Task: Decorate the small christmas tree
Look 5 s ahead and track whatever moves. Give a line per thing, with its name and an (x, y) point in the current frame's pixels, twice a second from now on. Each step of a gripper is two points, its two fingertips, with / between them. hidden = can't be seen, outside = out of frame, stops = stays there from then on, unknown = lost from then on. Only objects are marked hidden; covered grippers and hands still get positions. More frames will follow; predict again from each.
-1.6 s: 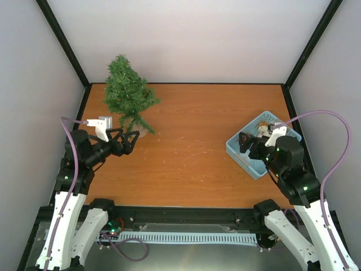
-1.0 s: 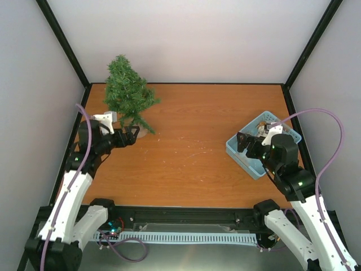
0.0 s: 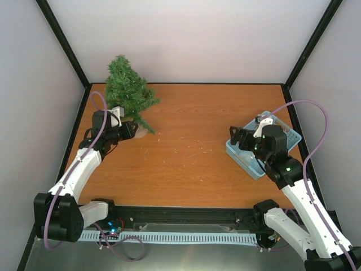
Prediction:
small green Christmas tree: (129, 95) (129, 95) (130, 96) (131, 96) (137, 96) (160, 95) (172, 102) (174, 105) stops
robot's left gripper: (132, 127)/(137, 126) (133, 129)/(141, 127) (108, 108)/(128, 103) (114, 81)/(134, 82) (132, 75)/(133, 75) (154, 73)/(156, 73) (163, 79)/(165, 79) (164, 84)/(171, 86) (159, 84)/(174, 89) (136, 107)/(155, 113) (131, 128)/(150, 135)
robot's right gripper: (231, 128)/(252, 132) (231, 128)/(251, 132) (230, 130)/(251, 131) (230, 131)/(251, 132) (232, 132)/(252, 132) (233, 131)/(254, 132) (234, 132)/(256, 133) (235, 132)/(256, 133) (237, 132)/(260, 134) (251, 133)/(266, 136) (262, 140)/(273, 145)

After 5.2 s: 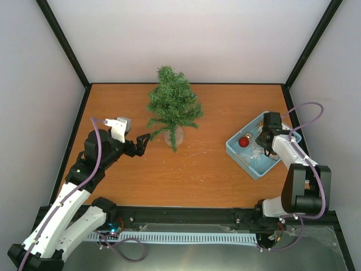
clear string lights with battery box: (255, 150) (255, 150) (255, 150) (257, 147) (262, 142) (265, 139) (267, 135) (268, 136) (254, 137) (229, 136) (215, 136)
robot's left gripper: (130, 128)/(150, 135) (130, 128)/(150, 136) (131, 129)/(150, 136) (131, 128)/(150, 136) (126, 128)/(147, 134) (127, 128)/(147, 135) (125, 126)/(145, 135) (133, 115)/(149, 130) (151, 113)/(159, 128) (158, 116)/(161, 128) (164, 118)/(166, 126)
robot's right gripper: (265, 142)/(273, 147) (264, 146)/(270, 151) (268, 145)/(269, 146) (285, 125)/(285, 126) (299, 96)/(299, 96) (305, 81)/(306, 81) (314, 53)/(314, 54) (324, 30)/(325, 30) (246, 79)/(246, 79) (188, 90)/(188, 90) (175, 95)/(176, 95)

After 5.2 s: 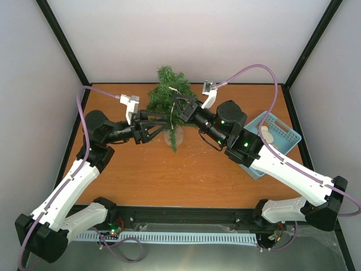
clear string lights with battery box: (214, 136) (213, 138) (213, 138) (210, 133) (210, 129) (210, 129) (212, 122) (216, 116) (217, 114) (213, 114) (210, 116)
robot's left gripper: (166, 117)/(167, 124) (168, 116)/(168, 121) (167, 119)/(167, 119) (162, 117)/(162, 117) (158, 101)/(158, 101) (157, 97)/(157, 97) (157, 96)/(157, 96) (152, 90)/(152, 90) (152, 76)/(152, 76) (153, 67)/(153, 67) (157, 77)/(157, 77)
robot's right gripper: (174, 96)/(174, 96) (168, 100)/(168, 100) (163, 103)/(169, 103) (192, 125)/(206, 115) (211, 129)/(224, 121) (210, 134)/(221, 124) (222, 120)/(223, 120) (253, 85)/(253, 84) (239, 75)/(239, 75) (235, 71)/(235, 71) (231, 89)/(232, 88)

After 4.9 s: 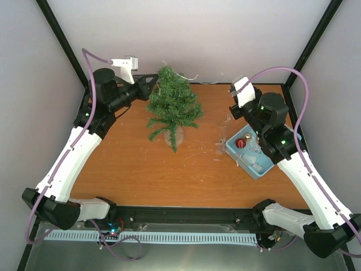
clear string lights with battery box: (210, 115) (208, 126) (208, 128) (207, 128) stops
robot's left gripper: (157, 76)/(157, 76) (162, 86)/(162, 86) (165, 87)/(165, 87) (165, 88)/(166, 87) (159, 92)/(163, 91) (158, 96)/(160, 96) (166, 98)/(166, 98) (169, 94)/(169, 94) (166, 96)/(167, 96) (156, 104)/(164, 106) (168, 119)/(175, 128)
robot's right gripper: (233, 87)/(233, 86) (224, 104)/(224, 103) (219, 111)/(220, 110) (216, 115)/(216, 115) (213, 118)/(214, 118) (213, 120)/(213, 120) (213, 120)/(213, 120) (210, 122)/(211, 121) (207, 124)/(207, 124) (207, 121)/(208, 121) (209, 119)/(209, 119)

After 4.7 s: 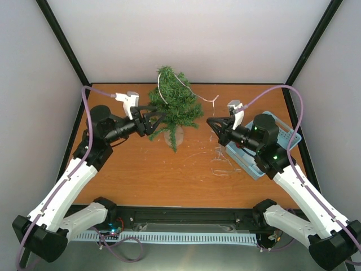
clear string lights with battery box: (205, 128) (204, 128) (203, 128) (202, 128) (202, 128) (202, 128) (196, 131) (191, 133) stops
robot's left gripper: (157, 109)/(165, 114) (182, 127)/(188, 137) (196, 130)/(202, 139) (204, 124)/(209, 134) (208, 126)/(211, 131) (208, 132)/(208, 132) (197, 128)/(197, 128) (189, 122)/(189, 122) stops
robot's right gripper: (208, 120)/(208, 120) (210, 118)/(210, 118) (210, 117)/(210, 117) (210, 116)/(211, 116) (210, 116)/(211, 116) (210, 116)/(210, 116) (215, 133)/(224, 125) (203, 151)/(210, 144) (195, 158)/(201, 149) (193, 157)/(198, 149) (196, 149)/(196, 148)

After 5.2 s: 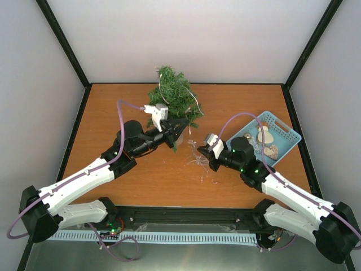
clear string lights with battery box: (190, 132) (189, 133) (189, 134) (191, 137) (189, 139) (187, 140) (185, 140) stops
robot's left gripper: (187, 120)/(187, 120) (183, 121)/(183, 121) (168, 117)/(168, 117) (159, 115)/(159, 115) (158, 114)/(158, 114) (155, 111)/(155, 111) (149, 112)/(156, 112) (162, 123)/(168, 131) (181, 145)/(183, 154) (184, 146)/(186, 154) (181, 143)/(184, 154)
robot's right gripper: (198, 149)/(198, 149) (202, 157)/(202, 156) (204, 154)/(204, 154) (214, 153)/(214, 152) (209, 157)/(209, 157) (205, 155)/(205, 155) (201, 148)/(201, 148) (199, 143)/(199, 143) (200, 139)/(200, 139) (200, 138)/(200, 138) (198, 141)/(198, 141)

